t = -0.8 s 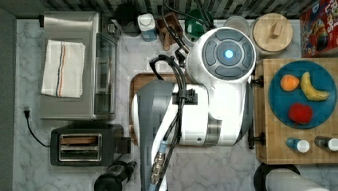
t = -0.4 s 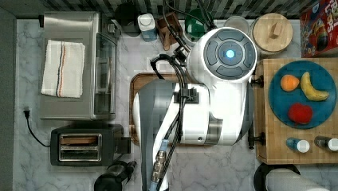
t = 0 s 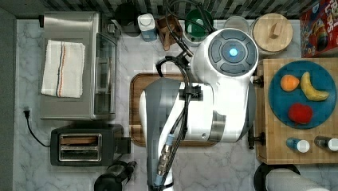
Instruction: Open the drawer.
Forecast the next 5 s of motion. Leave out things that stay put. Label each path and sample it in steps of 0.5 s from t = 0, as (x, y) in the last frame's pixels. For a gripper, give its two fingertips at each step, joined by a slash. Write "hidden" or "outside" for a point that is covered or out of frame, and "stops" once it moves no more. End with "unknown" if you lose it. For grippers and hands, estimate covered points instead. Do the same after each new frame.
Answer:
gripper: (210, 87)/(189, 65) (229, 90)/(203, 78) (256, 101)/(229, 93) (281, 105)/(254, 97) (277, 111)/(251, 103) (273, 106)/(248, 101) (267, 109)/(244, 105) (261, 112)/(239, 107) (257, 112)/(235, 108) (257, 114)/(235, 110) (257, 110)/(235, 105)

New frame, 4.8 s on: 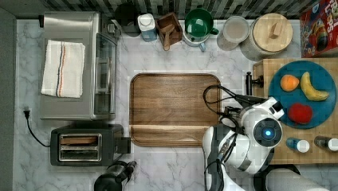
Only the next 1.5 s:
wooden drawer with black handle: (288, 111) (276, 112) (264, 112) (248, 112)
gripper: (257, 112)/(235, 108) (253, 106)/(231, 102) (235, 106)/(214, 103) (208, 105)/(188, 101)

